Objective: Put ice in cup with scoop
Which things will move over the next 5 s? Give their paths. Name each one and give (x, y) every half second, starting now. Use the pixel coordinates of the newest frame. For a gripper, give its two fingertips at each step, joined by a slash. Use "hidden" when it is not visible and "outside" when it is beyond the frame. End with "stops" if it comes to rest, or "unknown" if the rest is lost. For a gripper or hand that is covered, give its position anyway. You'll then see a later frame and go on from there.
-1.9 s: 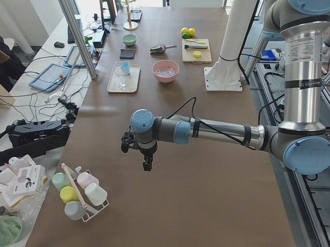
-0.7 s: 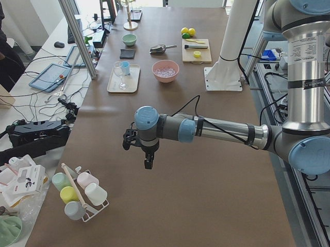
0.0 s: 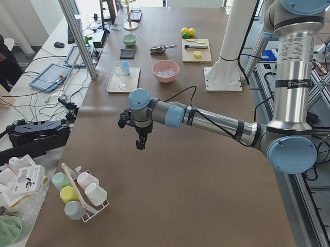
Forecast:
robot's left gripper: (143, 148)/(149, 133) (139, 135)/(149, 123) (147, 118)/(160, 111) (149, 103)/(163, 99) (144, 97)/(158, 98) (146, 95)/(159, 96) (149, 91)/(162, 92) (152, 88)/(164, 89) (156, 86)/(168, 87) stops
robot's right gripper: (166, 2)/outside (160, 11)/(161, 6) (161, 27)/(162, 22) (168, 38)/(167, 32) (170, 44)/(170, 39) (171, 47)/(171, 42) (172, 48)/(171, 44) (173, 49)/(172, 45) (173, 49)/(173, 45) (174, 48)/(174, 46) (176, 44)/(176, 42)

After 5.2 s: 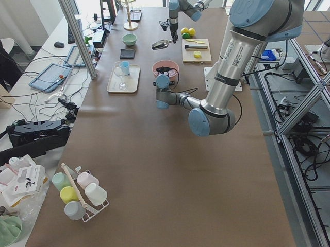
metal ice scoop: (162, 44) (161, 43) (159, 41) (157, 40) (155, 40) (156, 39) (160, 42) (162, 46) (164, 49) stops
robot's right gripper: (176, 42)/(175, 41) (173, 38)/(172, 37) (170, 35)/(169, 34) (166, 32)/(164, 31) (164, 30)/(161, 29) (164, 27)/(161, 26) (166, 29)/(164, 29) (168, 31)/(166, 31) (170, 35)/(168, 34) (173, 35)/(170, 35) (175, 30)/(173, 30)

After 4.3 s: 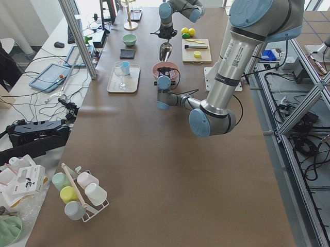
metal ice scoop: (166, 51) (166, 51) (166, 51) (165, 52) (165, 55) (165, 58) (166, 59) (167, 59) (166, 59) stops
robot's right gripper: (172, 36)/(169, 36) (175, 32)/(172, 32) (174, 31)/(172, 30) (172, 36)/(169, 35) (172, 38)/(169, 38) (173, 42)/(170, 41) (172, 44)/(170, 43) (175, 44)/(173, 44) (175, 44)/(173, 44) (174, 46)/(172, 45) (176, 48)/(173, 47)

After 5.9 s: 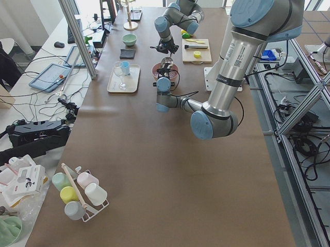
pink bowl of ice: (165, 73) (164, 73) (164, 74) (163, 74) (161, 74) (159, 74) stops
robot's right gripper: (175, 52)/(173, 51) (174, 53)/(172, 53) (174, 54)/(172, 53) (174, 54)/(171, 54) (173, 57)/(170, 56) (172, 58)/(169, 57) (171, 56)/(169, 55) (171, 55)/(168, 54) (170, 56)/(168, 55) (170, 55)/(168, 55) (172, 52)/(169, 51)

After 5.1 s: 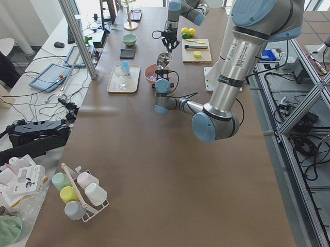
metal ice scoop: (164, 59) (161, 56) (159, 52) (156, 50) (154, 50) (147, 45) (142, 43) (137, 46) (133, 49) (134, 50) (134, 51)
robot's left gripper: (157, 86)/(169, 86) (156, 87)/(168, 87) (152, 90)/(165, 90) (154, 98)/(167, 95) (150, 118)/(162, 111) (148, 153)/(157, 140) (155, 185)/(157, 166) (155, 185)/(155, 165) stops
robot's right gripper: (172, 52)/(169, 51) (169, 50)/(166, 49) (166, 49)/(164, 48) (165, 49)/(163, 48) (164, 48)/(162, 47) (160, 41)/(158, 40) (156, 36)/(155, 35) (152, 38)/(150, 37) (147, 41)/(146, 40) stops

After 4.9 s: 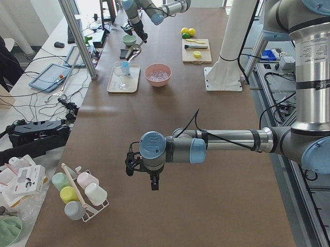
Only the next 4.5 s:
metal ice scoop: (134, 51) (135, 52) (135, 52) (138, 50) (145, 43) (152, 35) (156, 36) (158, 40) (159, 45) (159, 45)
robot's left gripper: (155, 185)/(155, 165) (155, 185)/(155, 165) (155, 185)/(155, 165) (154, 184)/(154, 164) (154, 184)/(154, 164) (155, 185)/(155, 165) (156, 185)/(156, 165) (159, 189)/(157, 169) (158, 190)/(157, 171) (158, 191)/(157, 172)
robot's right gripper: (147, 41)/(145, 40) (147, 40)/(145, 39) (148, 41)/(146, 40) (149, 39)/(148, 38) (163, 31)/(162, 30) (168, 30)/(168, 29) (167, 34)/(167, 33) (170, 41)/(170, 39) (172, 44)/(172, 43) (173, 44)/(173, 43)

